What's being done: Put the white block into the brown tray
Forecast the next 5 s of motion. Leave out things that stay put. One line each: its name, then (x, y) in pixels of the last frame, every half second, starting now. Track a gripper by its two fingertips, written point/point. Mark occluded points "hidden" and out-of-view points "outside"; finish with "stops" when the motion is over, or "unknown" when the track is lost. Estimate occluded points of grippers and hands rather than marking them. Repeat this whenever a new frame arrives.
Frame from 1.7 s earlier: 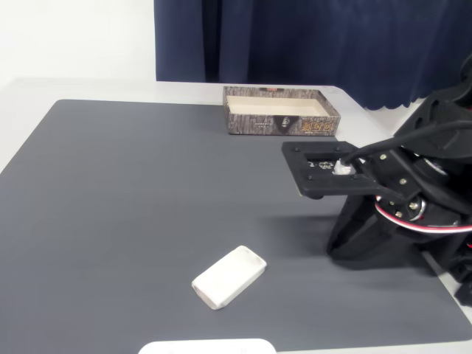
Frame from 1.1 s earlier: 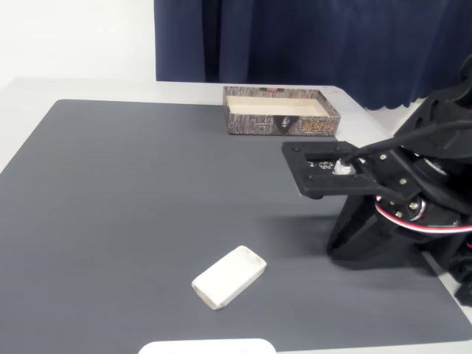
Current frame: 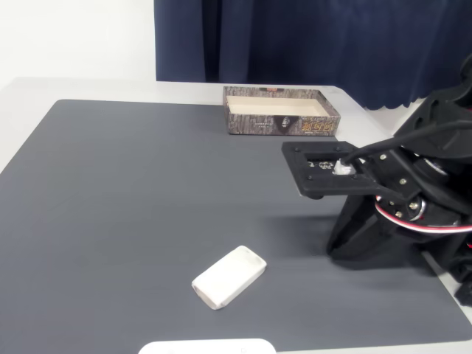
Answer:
gripper: (340, 251)/(341, 253) (341, 253)/(341, 254) (345, 243)/(345, 243) (299, 234)/(299, 234) (257, 244)/(257, 244) (234, 260)/(235, 260) (234, 255)/(235, 256) (228, 249)/(258, 271) (226, 249)/(262, 271) (224, 250)/(263, 274) (224, 254)/(261, 277)

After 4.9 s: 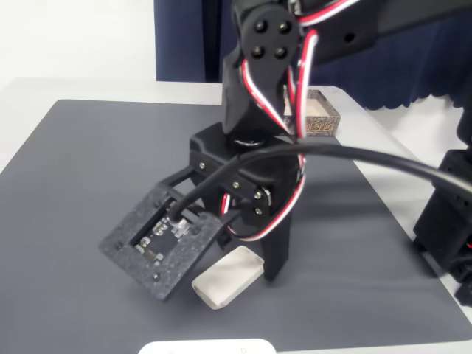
white block: (229, 277) (229, 277) (229, 277) (227, 277) (226, 275) (228, 275) (228, 231) (231, 150) (253, 86) (275, 82) (286, 90)
gripper: (227, 253)/(264, 276) (212, 259)/(249, 283) (216, 264)/(253, 287) (216, 265)/(248, 285) (218, 265)/(242, 281) (220, 264)/(244, 278) (228, 226)/(249, 239) (228, 147)/(243, 161) (252, 77)/(258, 88) (276, 74)/(278, 82) (284, 90)/(285, 97)

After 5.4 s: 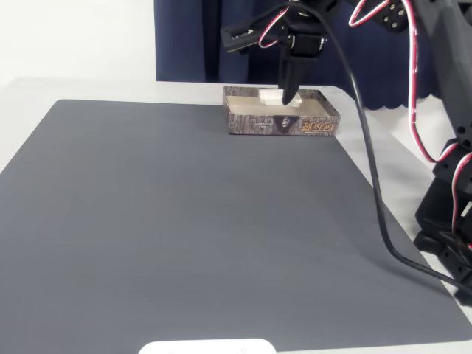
white block: (280, 97) (280, 103) (270, 113) (270, 113) (270, 113) (270, 113) (270, 113) hidden hidden (270, 113) (270, 113)
gripper: (278, 94)/(281, 101) (277, 98)/(281, 105) (270, 97)/(276, 110) (263, 96)/(271, 110) (242, 85)/(248, 92) (236, 128)/(237, 129) (271, 182)/(271, 182) (303, 223)/(303, 223) (312, 250)/(312, 250) (316, 255)/(316, 255) (338, 260)/(338, 260)

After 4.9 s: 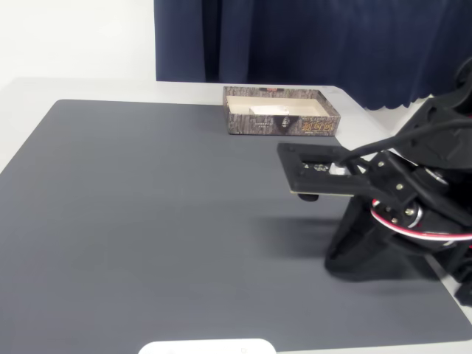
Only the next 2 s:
gripper: (331, 259)/(331, 259) (346, 261)/(346, 261) stops

